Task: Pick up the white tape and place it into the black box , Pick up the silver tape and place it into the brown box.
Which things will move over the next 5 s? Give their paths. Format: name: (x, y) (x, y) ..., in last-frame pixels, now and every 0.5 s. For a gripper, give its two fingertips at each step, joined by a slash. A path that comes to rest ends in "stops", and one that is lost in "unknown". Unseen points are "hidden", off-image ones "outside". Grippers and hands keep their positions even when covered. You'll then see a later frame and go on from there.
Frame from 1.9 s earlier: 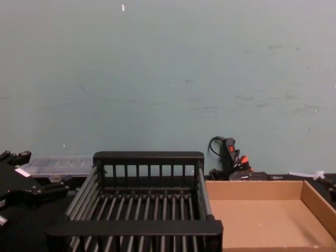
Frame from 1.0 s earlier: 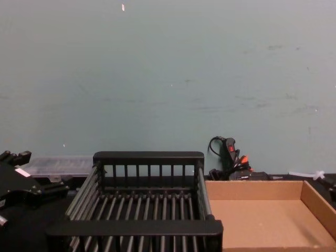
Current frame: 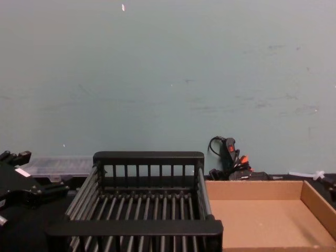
robot's right gripper: (326, 176)/outside (326, 179)/outside (323, 194)/outside (321, 228)/outside outside outside outside outside outside outside outside

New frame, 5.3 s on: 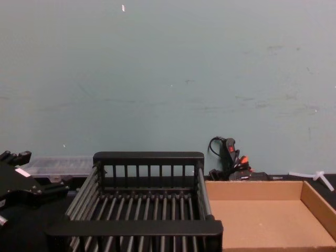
silver tape roll: hidden hidden hidden hidden (306, 182) (289, 167) (275, 177) (269, 197) (268, 214) (268, 218) (268, 218)
robot's right gripper: outside outside outside (328, 199)/(334, 195) (312, 159)/(318, 155) (295, 146)/(301, 143) (279, 161)/(285, 158) (274, 176)/(280, 173) (272, 176)/(282, 171) (263, 181)/(289, 167) (260, 183)/(293, 165)

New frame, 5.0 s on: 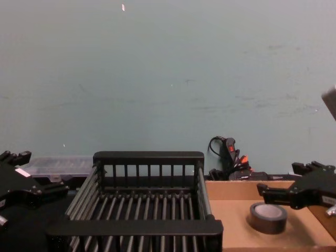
robot's right gripper: (260, 183)/(293, 165) (265, 179)/(299, 161) (278, 188)/(313, 168) (271, 223)/(306, 199) outside/(293, 244) outside outside outside outside outside outside

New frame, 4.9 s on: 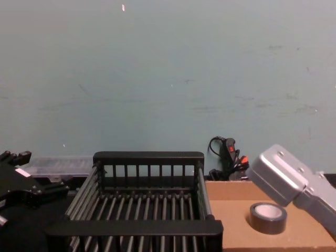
white tape roll: hidden hidden hidden hidden hidden hidden (200, 251) (199, 219) (199, 186) (183, 172) (162, 163)
robot's right gripper: outside outside outside outside outside outside outside/(218, 249) (215, 189)/(219, 186) (211, 156)/(214, 153) (199, 144)/(202, 141) (175, 140)/(178, 137)

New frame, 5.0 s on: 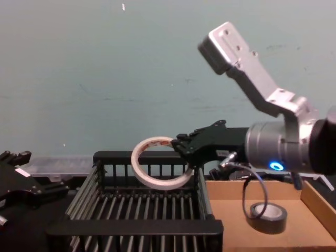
white tape roll: (162, 163) (150, 172) (145, 176) (150, 186) (154, 197) (157, 203) stops
robot's right gripper: (175, 140)/(178, 137) (163, 149)/(166, 146) (159, 153)/(162, 150) (156, 154)/(163, 148) (147, 160)/(170, 142) (147, 163)/(177, 139) (190, 154)/(222, 133) (242, 161)/(277, 145) (268, 176)/(304, 161) stops

